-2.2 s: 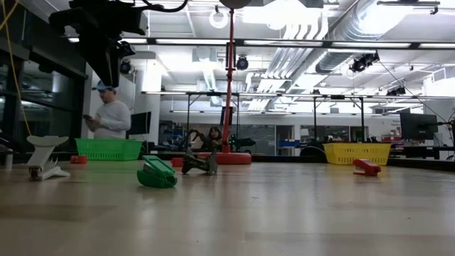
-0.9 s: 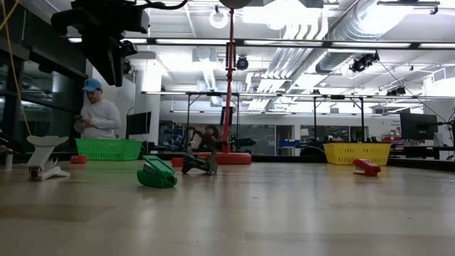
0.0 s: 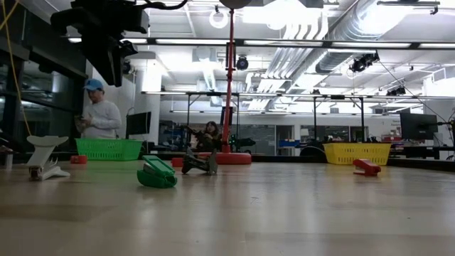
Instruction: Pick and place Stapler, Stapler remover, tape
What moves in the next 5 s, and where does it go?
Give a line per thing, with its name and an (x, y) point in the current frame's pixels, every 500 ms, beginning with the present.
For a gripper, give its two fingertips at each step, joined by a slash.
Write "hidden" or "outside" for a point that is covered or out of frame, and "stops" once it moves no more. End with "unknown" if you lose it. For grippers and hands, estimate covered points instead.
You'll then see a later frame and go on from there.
dark green stapler: hidden hidden hidden hidden hidden (397, 87) (354, 106) (355, 109) hidden hidden hidden
robot's left gripper: (119, 85)/(113, 84) (119, 85)/(113, 84) (119, 85)/(113, 84) (119, 85)/(113, 84) (118, 85)/(112, 83) (124, 83)/(120, 81) (148, 75)/(144, 73) (157, 72)/(155, 70) stops
robot's right gripper: outside outside outside outside outside (382, 97)/(387, 98) (358, 115)/(364, 116) (342, 124)/(347, 124) (351, 151)/(356, 150) (347, 151)/(354, 150) (344, 149)/(355, 147)

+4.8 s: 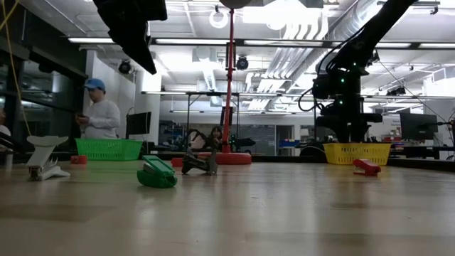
robot's right gripper: (345, 150)/(354, 149) (343, 149)/(356, 147) (343, 142)/(356, 140) (342, 116)/(356, 119) (337, 102)/(352, 106) (359, 120)/(379, 123) (354, 113)/(372, 120) (359, 130)/(383, 138) (374, 155)/(394, 161) (379, 183)/(398, 185) (366, 181)/(385, 183)

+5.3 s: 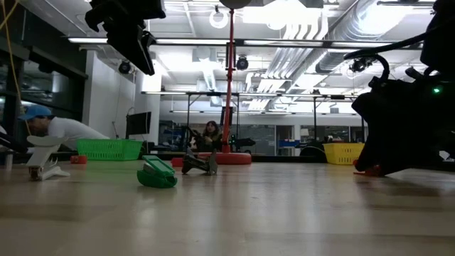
red stapler: (367, 168) (367, 168) (360, 152) (332, 95) (289, 14) hidden hidden hidden hidden hidden hidden
robot's left gripper: (153, 74)/(149, 73) (153, 74)/(149, 73) (153, 74)/(150, 73) (188, 43)/(185, 40) outside outside outside outside outside outside outside
robot's right gripper: (365, 181)/(384, 183) (374, 182)/(381, 183) (380, 172)/(385, 174) (326, 89)/(329, 94) (290, 15)/(290, 22) outside outside outside outside outside outside

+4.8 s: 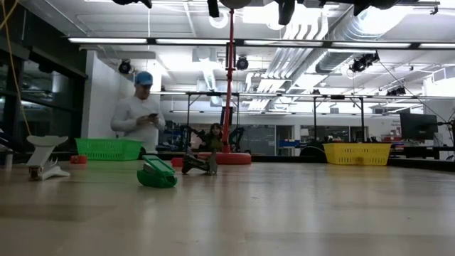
red stapler: hidden hidden (233, 26) (170, 78) (128, 119) (121, 134) (122, 136) hidden hidden hidden hidden
robot's left gripper: outside outside (236, 27)/(237, 24) (163, 98)/(165, 99) (127, 123)/(130, 124) (120, 136)/(125, 137) (125, 128)/(131, 129) (140, 108)/(145, 106) (155, 99)/(158, 96) (162, 92)/(163, 87) (162, 85)/(161, 80)
robot's right gripper: outside outside (260, 0)/(260, 18) (263, 21)/(266, 35) (264, 30)/(271, 42) (265, 32)/(273, 43) (267, 39)/(274, 51) (291, 41)/(287, 60) (429, 35)/(392, 69) outside outside

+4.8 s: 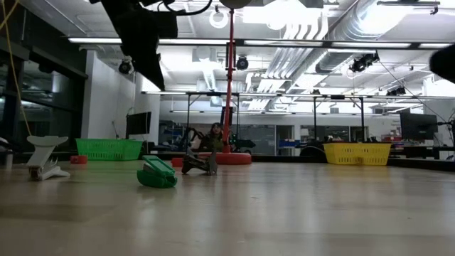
yellow stapler: hidden hidden hidden hidden hidden (377, 50) (247, 10) (228, 22) (226, 24) (223, 20) (221, 19)
robot's left gripper: (162, 87)/(162, 82) (161, 85)/(160, 79) (161, 85)/(159, 79) (154, 88)/(152, 82) (155, 88)/(153, 82) (187, 64)/(184, 56) (216, 30)/(213, 20) (219, 24)/(216, 14) (219, 24)/(216, 13) (221, 20)/(218, 10) (222, 15)/(220, 4)
robot's right gripper: outside outside outside outside outside (393, 61)/(380, 69) (232, 2)/(232, 8) (226, 24)/(227, 28) (223, 23)/(224, 26) (220, 20)/(221, 24) (219, 18)/(220, 22)

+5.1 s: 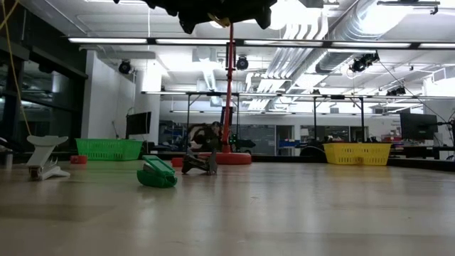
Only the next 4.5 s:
yellow stapler: (220, 19) (221, 20) (221, 21) (209, 50) (177, 86) (155, 104) (133, 123) (121, 133) hidden hidden
robot's left gripper: (222, 15)/(220, 4) (221, 11)/(220, 7) (221, 12)/(220, 8) (211, 45)/(211, 43) (178, 83)/(181, 82) (138, 106)/(141, 106) (127, 125)/(130, 125) (120, 133)/(123, 133) (117, 134)/(124, 134) (119, 127)/(126, 126)
robot's right gripper: (219, 18)/(220, 22) (219, 19)/(220, 23) (222, 20)/(225, 29) (256, 40)/(260, 48) (269, 60)/(272, 64) (273, 70)/(276, 72) (277, 75)/(282, 77) (280, 78)/(285, 79) stops

